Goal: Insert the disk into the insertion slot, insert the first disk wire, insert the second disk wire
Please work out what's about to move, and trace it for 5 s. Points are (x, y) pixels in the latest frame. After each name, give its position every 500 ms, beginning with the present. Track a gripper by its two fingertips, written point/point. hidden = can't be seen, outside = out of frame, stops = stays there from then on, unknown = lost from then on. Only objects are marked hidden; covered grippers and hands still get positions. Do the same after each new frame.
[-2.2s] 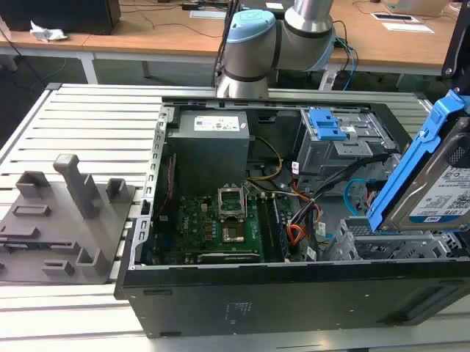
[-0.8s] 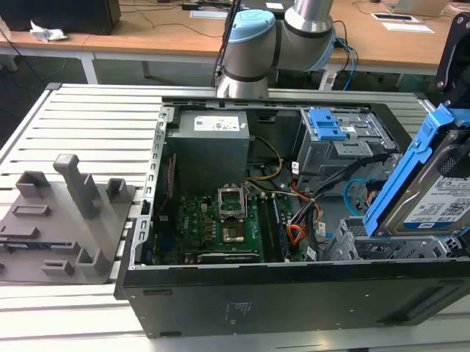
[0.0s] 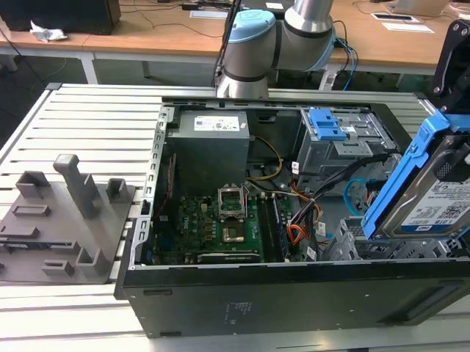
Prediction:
hard disk in blue caddy: (446, 180) (444, 183) (442, 186) (440, 188) (437, 186) (433, 182) (429, 178) (425, 175) (422, 176) (419, 180) (418, 181)
gripper: (431, 151)/(447, 173) (429, 153)/(445, 175) (427, 156)/(442, 178) (425, 159)/(440, 181) (421, 162)/(435, 183) (413, 153)/(427, 173) (408, 146)/(421, 165) (407, 147)/(419, 166) (405, 150)/(417, 169) (402, 154)/(414, 173) (400, 157)/(412, 176)

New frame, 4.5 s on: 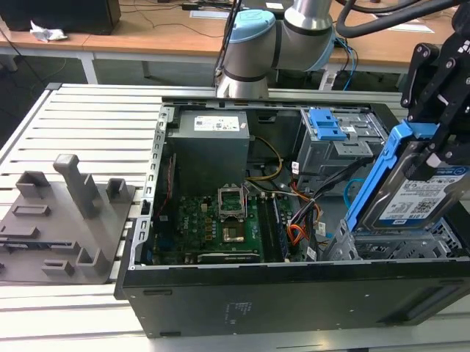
hard disk in blue caddy: (419, 180) (418, 181) (418, 181) (419, 180) (416, 184) (413, 188) (410, 192) (407, 197) (404, 200) (402, 203) (399, 207)
gripper: (402, 154)/(414, 173) (400, 157)/(412, 176) (401, 156)/(413, 175) (401, 156)/(413, 175) (400, 159)/(412, 177) (398, 164)/(409, 182) (394, 170)/(405, 188) (392, 172)/(403, 190) (391, 175)/(401, 193) (389, 178)/(398, 196) (386, 182)/(396, 200)

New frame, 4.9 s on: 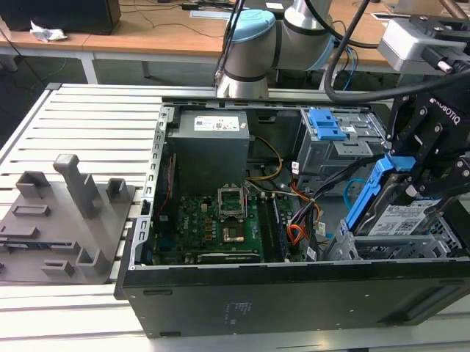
hard disk in blue caddy: (400, 205) (395, 215) (389, 226) (383, 236) (378, 246) (375, 250) stops
gripper: (387, 181)/(396, 199) (386, 183)/(395, 200) (385, 180)/(397, 203) (385, 181)/(396, 202) (390, 191)/(390, 192) (390, 191)/(390, 192) (390, 192)/(390, 192) (387, 197)/(387, 198) (384, 202)/(384, 203) (385, 205)/(385, 205) (382, 209)/(382, 209)

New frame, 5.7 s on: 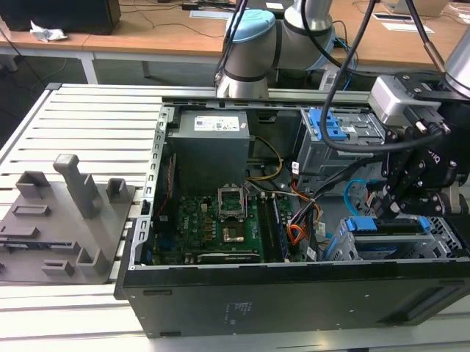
gripper: (383, 212)/(383, 213) (384, 212)/(384, 213) (384, 212)/(384, 213) (384, 212)/(384, 213) (382, 208)/(386, 217) (389, 206)/(396, 219) (404, 206)/(411, 219) (411, 205)/(419, 218) (416, 200)/(424, 213) (414, 196)/(422, 209) (408, 187)/(416, 199)

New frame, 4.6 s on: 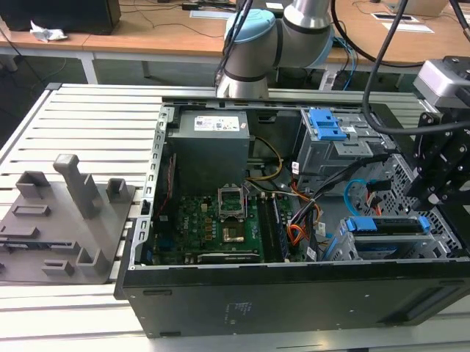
gripper: (413, 194)/(420, 207) (408, 186)/(415, 198) (405, 181)/(412, 193) (402, 178)/(409, 189) (401, 175)/(407, 186) (399, 173)/(406, 184) (398, 174)/(405, 185) (397, 176)/(404, 187) (396, 177)/(403, 188) (395, 179)/(401, 190) (393, 181)/(400, 192)

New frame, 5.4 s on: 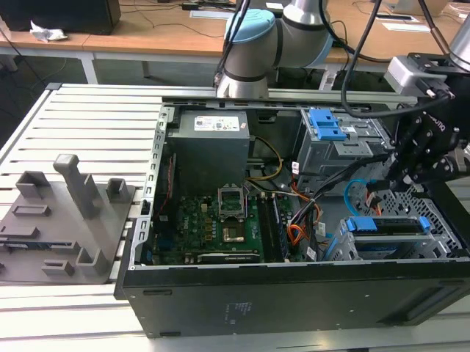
gripper: (391, 176)/(397, 187) (388, 172)/(394, 182) (387, 173)/(393, 183) (386, 171)/(392, 182) (384, 170)/(390, 181) (383, 172)/(389, 183) (376, 175)/(382, 186) (377, 178)/(383, 188) (377, 180)/(383, 190) (379, 183)/(381, 187) (379, 183)/(381, 187)

